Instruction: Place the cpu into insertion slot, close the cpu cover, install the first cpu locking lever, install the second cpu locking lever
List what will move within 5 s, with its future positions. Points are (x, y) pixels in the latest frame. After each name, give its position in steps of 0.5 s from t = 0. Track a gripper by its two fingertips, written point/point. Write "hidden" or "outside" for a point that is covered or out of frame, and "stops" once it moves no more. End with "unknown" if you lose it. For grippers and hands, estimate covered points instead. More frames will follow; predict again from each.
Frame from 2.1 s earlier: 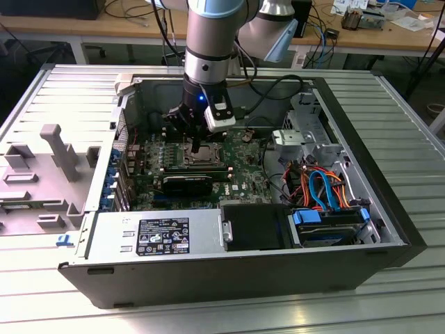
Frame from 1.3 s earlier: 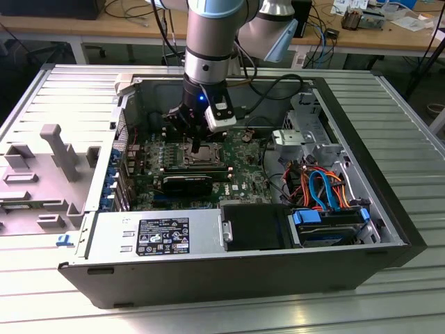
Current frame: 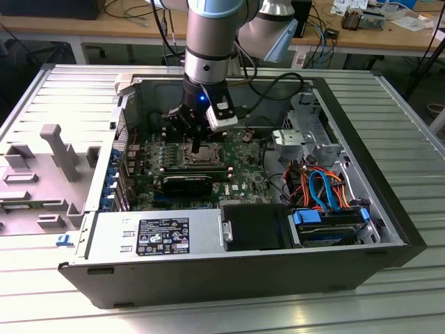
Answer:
gripper: (196, 150)/(196, 150) (197, 150)/(196, 150) (197, 150)/(196, 150) (197, 150)/(196, 150) (197, 150)/(196, 150) (197, 150)/(196, 150) (197, 150)/(196, 150) (197, 150)/(196, 150) (197, 150)/(197, 150) (197, 151)/(197, 151) (205, 150)/(205, 150)

